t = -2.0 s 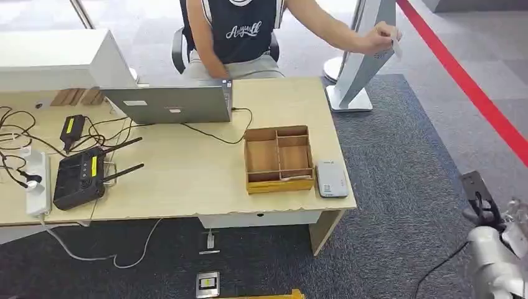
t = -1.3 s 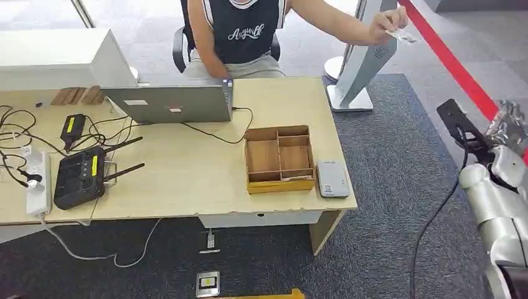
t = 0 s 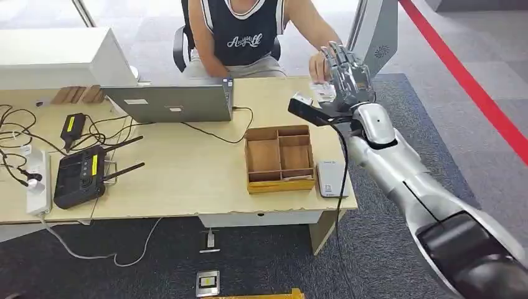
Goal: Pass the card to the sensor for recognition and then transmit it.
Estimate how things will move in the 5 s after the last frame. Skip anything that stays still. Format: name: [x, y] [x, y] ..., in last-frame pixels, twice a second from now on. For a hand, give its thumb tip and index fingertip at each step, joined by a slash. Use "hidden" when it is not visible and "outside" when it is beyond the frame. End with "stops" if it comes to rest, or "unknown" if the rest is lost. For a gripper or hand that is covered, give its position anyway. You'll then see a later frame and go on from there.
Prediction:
human hand on the left: [317, 81]/[326, 80] [311, 88]/[318, 88] [310, 87]/[316, 87] [309, 87]/[317, 88] [301, 95]/[310, 97] [299, 98]/[307, 101] stops
right robot hand: [317, 104]/[323, 48] [314, 109]/[318, 55] [318, 102]/[317, 67] [326, 96]/[319, 87] [324, 97]/[317, 89] [330, 112]/[325, 106] [338, 132]/[333, 125] [332, 138]/[326, 131] [329, 151]/[324, 145] [331, 158]/[326, 153] [332, 166]/[328, 160]

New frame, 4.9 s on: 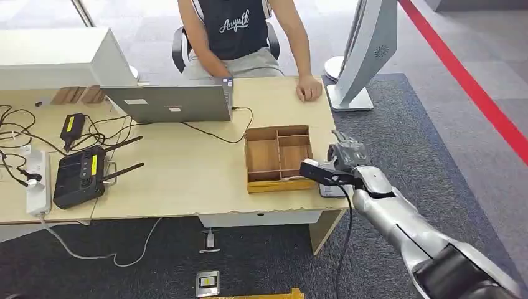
white printed card: hidden hidden hidden hidden hidden [327, 106] [296, 100] [291, 98] [296, 99] stops
human hand on the left: [300, 99]/[308, 101] [300, 99]/[308, 101] [300, 99]/[308, 101] [300, 99]/[308, 101] [299, 76]/[311, 84] [307, 97]/[323, 92] [286, 93]/[295, 95] [290, 97]/[295, 93] [297, 90]/[304, 93] [304, 93]/[315, 99] [309, 95]/[325, 103]
right robot hand: [332, 164]/[328, 159] [330, 170]/[326, 165] [328, 171]/[323, 167] [327, 168]/[323, 162] [341, 124]/[337, 116] [326, 111]/[318, 105] [299, 102]/[292, 96] [292, 112]/[288, 74] [288, 116]/[290, 70] [292, 118]/[292, 70] [294, 140]/[292, 91]

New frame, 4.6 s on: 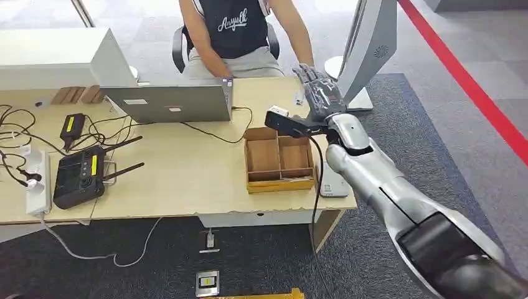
human hand on the left: [305, 93]/[318, 100] [310, 96]/[327, 103] [314, 98]/[329, 105] stops
right robot hand: [293, 118]/[293, 69] [294, 145]/[291, 96] [285, 171]/[283, 122] [287, 193]/[278, 141] [293, 195]/[280, 148] [295, 195]/[284, 149] [295, 190]/[288, 142] [298, 187]/[293, 143] [300, 189]/[296, 147] stops

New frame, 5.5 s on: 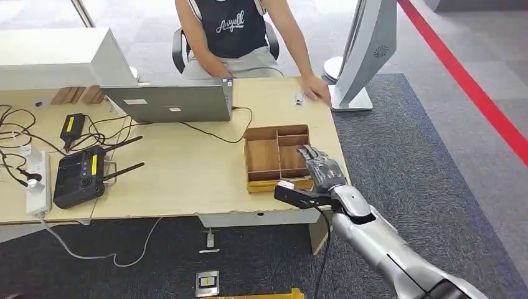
right robot hand: [303, 191]/[297, 149] [300, 196]/[295, 153] [297, 200]/[292, 158] [295, 204]/[290, 161] [294, 202]/[289, 158] [292, 195]/[287, 151] [291, 194]/[286, 151] [292, 193]/[288, 152] [293, 190]/[291, 174] stops

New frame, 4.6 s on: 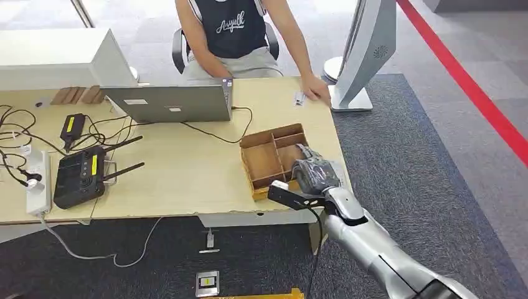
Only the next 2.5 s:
human hand on the left: [315, 99]/[330, 106] [315, 99]/[330, 106] [315, 99]/[330, 106] [296, 79]/[307, 91] [285, 70]/[294, 82] [289, 77]/[297, 79]
right robot hand: [295, 188]/[293, 177] [295, 188]/[293, 176] [299, 159]/[295, 148] [301, 131]/[295, 122] [301, 106]/[294, 97] [297, 87]/[293, 77]

